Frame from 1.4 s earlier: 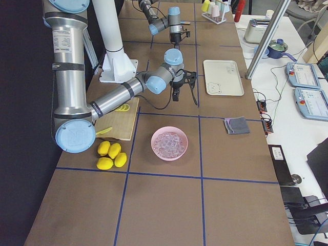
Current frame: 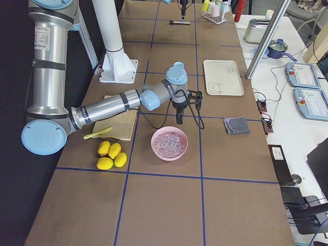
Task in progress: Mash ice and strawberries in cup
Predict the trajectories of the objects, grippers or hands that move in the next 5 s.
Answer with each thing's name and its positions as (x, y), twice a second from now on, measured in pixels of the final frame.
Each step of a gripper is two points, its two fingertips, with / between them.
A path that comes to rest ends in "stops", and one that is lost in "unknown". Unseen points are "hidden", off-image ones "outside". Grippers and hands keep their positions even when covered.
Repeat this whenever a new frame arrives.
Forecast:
metal muddler with black tip: (180, 23) (180, 23) (180, 23) (180, 23) (181, 24) (181, 25) (182, 28) (182, 36) (183, 44) (183, 49) (185, 48)
robot's left gripper: (184, 17)/(183, 20) (184, 16)/(184, 20) (185, 19)/(186, 23) (185, 22)/(185, 26) (184, 24)/(184, 26) (185, 25)/(185, 26) (186, 34)/(186, 35) (181, 52)/(180, 52) (187, 50)/(185, 50) (189, 45)/(187, 47) (191, 42)/(189, 44)

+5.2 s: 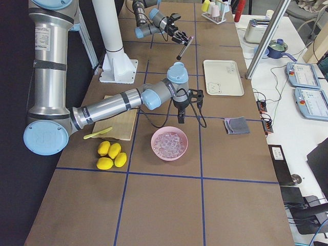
metal muddler with black tip: (185, 48) (185, 51) (184, 54) (184, 56) (183, 58) (183, 58) (183, 53) (186, 46) (191, 38) (196, 30) (188, 24)
robot's left gripper: (190, 43)/(188, 45) (189, 47)/(187, 48) (190, 50)/(187, 51) (189, 52)/(187, 54) (188, 54)/(186, 56) (188, 54)/(186, 56) (188, 50)/(186, 51) (190, 39)/(188, 41) (196, 38)/(194, 40) (201, 29)/(200, 31) (196, 22)/(196, 24)

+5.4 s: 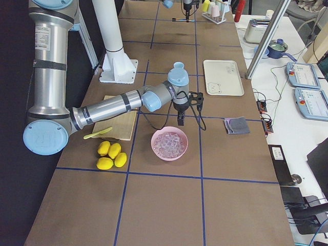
robot's left gripper: (187, 21)/(187, 23) (183, 23)/(183, 25) (184, 24)/(184, 25) (184, 23)/(183, 24) (183, 23)/(183, 24) (183, 23)/(183, 24) (183, 21)/(183, 25) (186, 15)/(186, 21) (187, 3)/(185, 7) outside/(184, 2) outside/(184, 2)
robot's right gripper: (184, 110)/(182, 124) (183, 111)/(182, 125) (183, 110)/(182, 124) (183, 110)/(182, 124) (183, 110)/(182, 124) (183, 110)/(182, 124) (183, 110)/(182, 124) (183, 110)/(181, 125) (178, 121)/(178, 136) (169, 138)/(169, 154) (167, 141)/(167, 158)

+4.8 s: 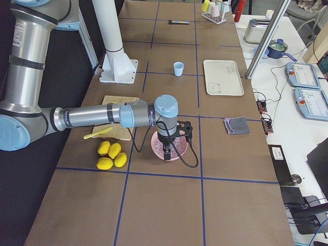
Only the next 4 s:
robot's right gripper: (167, 141)/(167, 158) (166, 140)/(167, 157) (166, 140)/(167, 156) (165, 143)/(167, 159) (164, 146)/(166, 163) (164, 147)/(165, 164) (163, 148)/(165, 165) (159, 153)/(160, 171) (158, 153)/(158, 171)

